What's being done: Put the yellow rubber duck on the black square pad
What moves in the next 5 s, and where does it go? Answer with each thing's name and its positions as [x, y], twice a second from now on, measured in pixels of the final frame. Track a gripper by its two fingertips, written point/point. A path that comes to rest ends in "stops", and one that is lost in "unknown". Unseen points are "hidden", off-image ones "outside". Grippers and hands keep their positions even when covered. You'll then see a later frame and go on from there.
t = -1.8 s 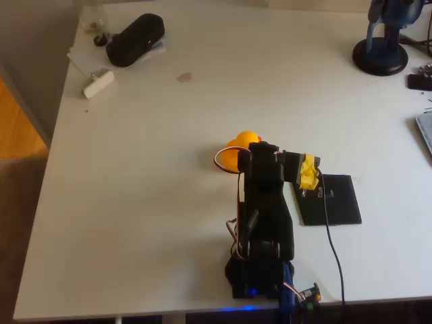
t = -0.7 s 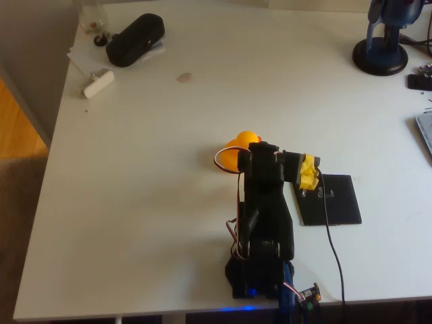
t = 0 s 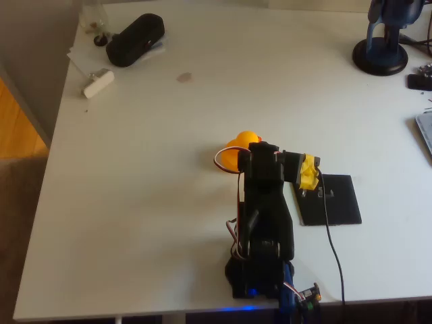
gripper: [259, 171]/[260, 152] [259, 170]/[260, 151] [260, 146]/[262, 127] [261, 144]/[262, 124] [261, 137]/[262, 117] [260, 153]/[261, 134] [260, 147]/[261, 128] [263, 116]/[264, 95] [279, 125]/[283, 107] [280, 136]/[284, 120] [289, 154]/[295, 141]

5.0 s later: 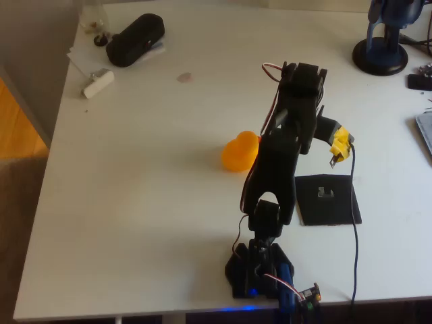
gripper: [289, 154]/[295, 141] [288, 159]/[293, 147] [296, 128]/[301, 112] [261, 123]/[261, 107] [242, 139]/[240, 124] [235, 144]/[232, 130] [233, 140]/[230, 125] [233, 133]/[227, 102] [232, 126]/[226, 93] [233, 134]/[227, 103] [235, 147]/[229, 119]

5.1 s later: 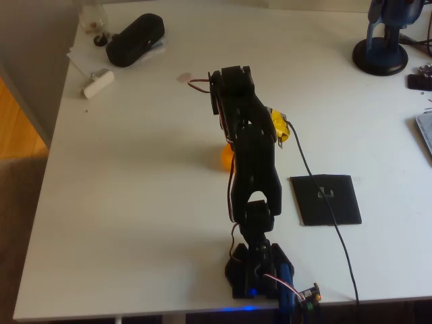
yellow rubber duck: [241, 153] [241, 153] [241, 153] [241, 153] [243, 152] [246, 152] [249, 151] stops
gripper: [235, 149]/[229, 121] [235, 144]/[230, 115] [237, 151]/[231, 123] [236, 150]/[230, 122] [235, 147]/[230, 120] [239, 148]/[235, 121] [247, 147]/[245, 120] [247, 144]/[246, 116] [247, 141]/[246, 113] [248, 145]/[246, 117] [248, 150]/[246, 123]

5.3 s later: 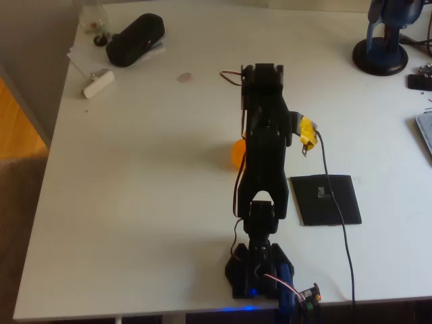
yellow rubber duck: [251, 151] [251, 151] [251, 151] [251, 151] [251, 151] [251, 151] [251, 151] [251, 152] [251, 153] [251, 150] [261, 135]
gripper: [259, 149]/[261, 122] [262, 150]/[264, 122] [262, 150]/[264, 124] [262, 151]/[264, 124] [253, 151]/[252, 124] [254, 151]/[254, 124] [254, 152]/[254, 127] [255, 153]/[255, 138] [255, 153]/[255, 140] [255, 152]/[256, 141] [256, 135]/[257, 123]

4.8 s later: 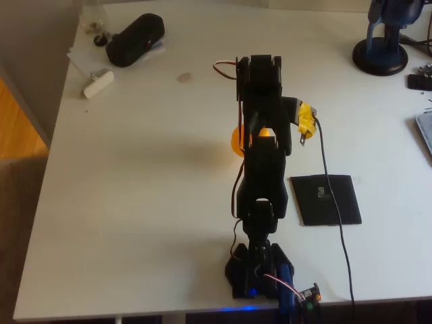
yellow rubber duck: [252, 136] [274, 135] [286, 153] [310, 179] [345, 191] [346, 192] [340, 187] [332, 186] [328, 189] [327, 192] [327, 192]
gripper: [256, 137]/[256, 125] [267, 144]/[268, 133] [288, 159]/[291, 147] [311, 185]/[317, 173] [346, 197]/[354, 186] [350, 194]/[358, 184] [344, 185]/[351, 175] [335, 187]/[341, 176] [335, 187]/[340, 176] [331, 192]/[336, 182] [333, 187]/[347, 161]

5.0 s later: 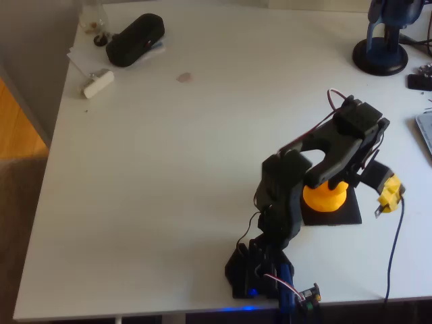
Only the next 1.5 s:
gripper: [333, 187]/[347, 161] [310, 152]/[319, 115] [274, 125]/[276, 93] [267, 141]/[269, 123]

